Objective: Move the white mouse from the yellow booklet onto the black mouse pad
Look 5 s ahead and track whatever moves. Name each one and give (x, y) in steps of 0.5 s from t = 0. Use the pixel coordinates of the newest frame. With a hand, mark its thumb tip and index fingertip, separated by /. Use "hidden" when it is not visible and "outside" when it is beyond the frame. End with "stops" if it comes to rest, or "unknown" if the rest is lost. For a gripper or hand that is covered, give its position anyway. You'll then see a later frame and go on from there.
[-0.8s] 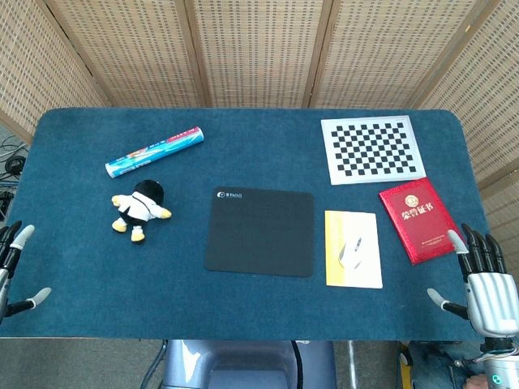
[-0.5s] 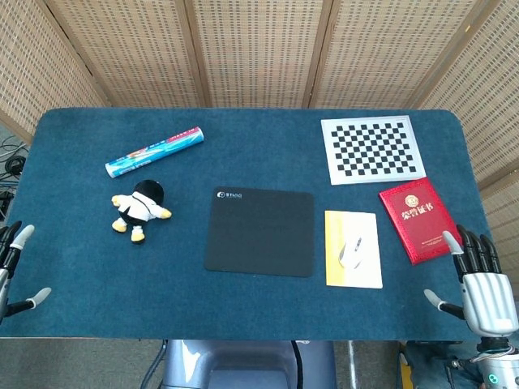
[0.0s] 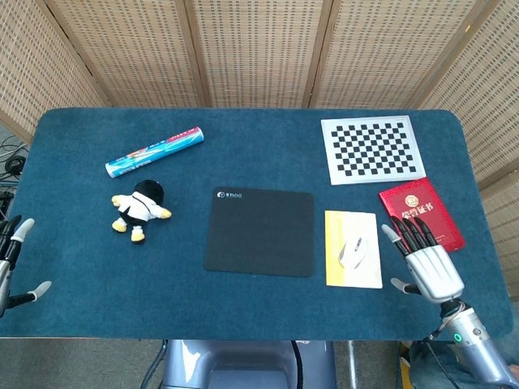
white computer mouse: (353, 252) (353, 252) (351, 251) (349, 249) (350, 245) (341, 242) (304, 233) (259, 238) (248, 235) (241, 234) (241, 234)
left robot hand: (49, 283)/(32, 220) (52, 279)/(35, 216) (51, 278)/(33, 216) (49, 278)/(31, 215) (49, 277)/(30, 215) (48, 277)/(29, 214) (47, 273)/(28, 211) (44, 266)/(23, 205) (41, 261)/(19, 201) (42, 263)/(21, 203) (50, 267)/(33, 205)
right robot hand: (392, 280)/(384, 226) (372, 274)/(350, 229) (356, 269)/(334, 227) (345, 263)/(323, 225) (354, 259)/(335, 227) (346, 255)/(329, 227) (309, 245)/(287, 222) (255, 250)/(239, 238) (243, 249)/(229, 242) (230, 241)/(214, 229) (328, 222)/(303, 195)

